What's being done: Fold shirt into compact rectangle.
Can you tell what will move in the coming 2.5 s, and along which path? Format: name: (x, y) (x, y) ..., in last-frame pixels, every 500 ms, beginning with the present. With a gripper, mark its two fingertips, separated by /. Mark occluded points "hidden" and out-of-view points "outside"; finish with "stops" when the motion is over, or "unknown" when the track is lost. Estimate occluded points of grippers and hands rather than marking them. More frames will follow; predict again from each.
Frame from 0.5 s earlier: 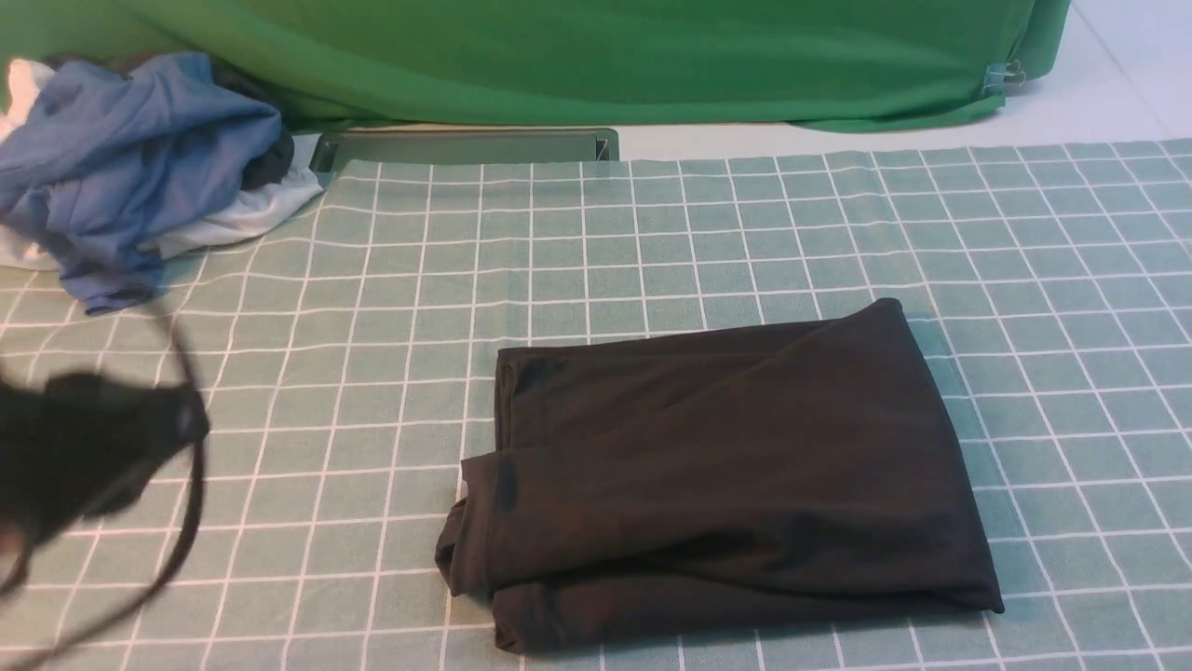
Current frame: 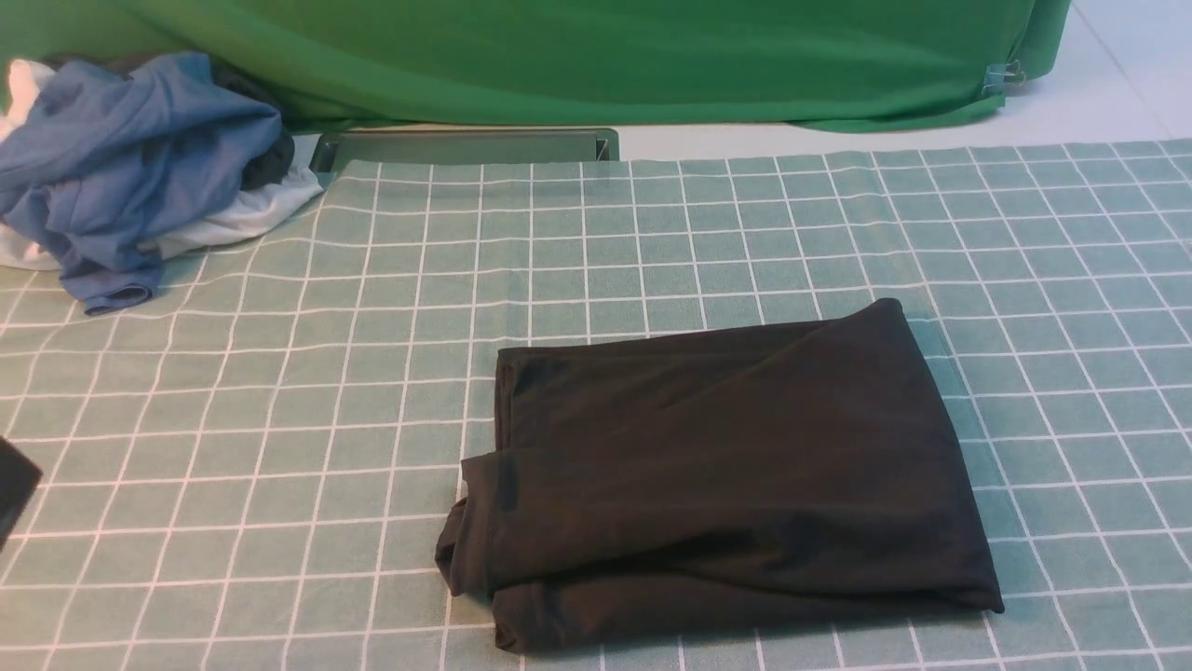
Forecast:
robot's left gripper: outside outside (53, 552)/(56, 552) (73, 586)/(76, 586) stops

